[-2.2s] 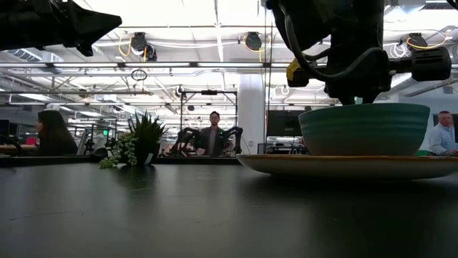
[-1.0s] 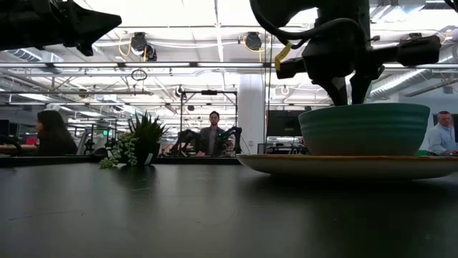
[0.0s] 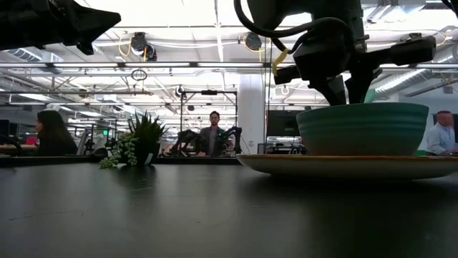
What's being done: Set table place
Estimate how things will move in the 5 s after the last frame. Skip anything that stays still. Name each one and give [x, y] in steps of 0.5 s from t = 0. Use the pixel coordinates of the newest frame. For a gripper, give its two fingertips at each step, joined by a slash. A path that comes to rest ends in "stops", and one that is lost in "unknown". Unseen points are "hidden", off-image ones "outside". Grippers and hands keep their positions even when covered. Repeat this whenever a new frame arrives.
teal ribbed bowl: [362, 129] [359, 129] [357, 128] [355, 128] [354, 128] [353, 128] [348, 128] stops
right gripper: [345, 120]/[354, 118] [343, 123]/[353, 121] [341, 126]/[351, 124] [339, 129]/[350, 127] [339, 129]/[348, 127] [338, 130]/[347, 128] stops

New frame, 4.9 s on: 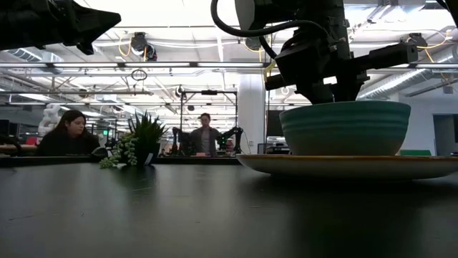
right gripper: [335, 129]/[344, 128] [335, 129]/[344, 128] [333, 129]/[344, 128] [331, 129]/[346, 127] [329, 130]/[347, 127] [325, 99]/[339, 97] [321, 62]/[328, 59] [316, 50]/[321, 49] outside outside outside

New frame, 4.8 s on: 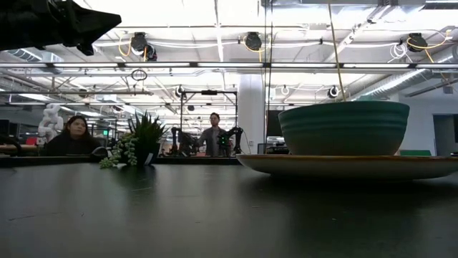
left gripper: [122, 21]/[119, 16] [122, 21]/[119, 16] [122, 21]/[119, 17] [122, 22]/[119, 17] [122, 22]/[119, 18] [122, 23]/[120, 19] [123, 26]/[120, 22] [122, 37]/[120, 32] [120, 48]/[118, 44] stops
right gripper: outside [331, 11]/[335, 9] [331, 11]/[335, 9] outside [362, 3]/[366, 3] [368, 21]/[370, 16] [376, 35]/[379, 31] [382, 35]/[384, 30] [375, 33]/[378, 28] [370, 39]/[373, 33] [374, 39]/[377, 33]

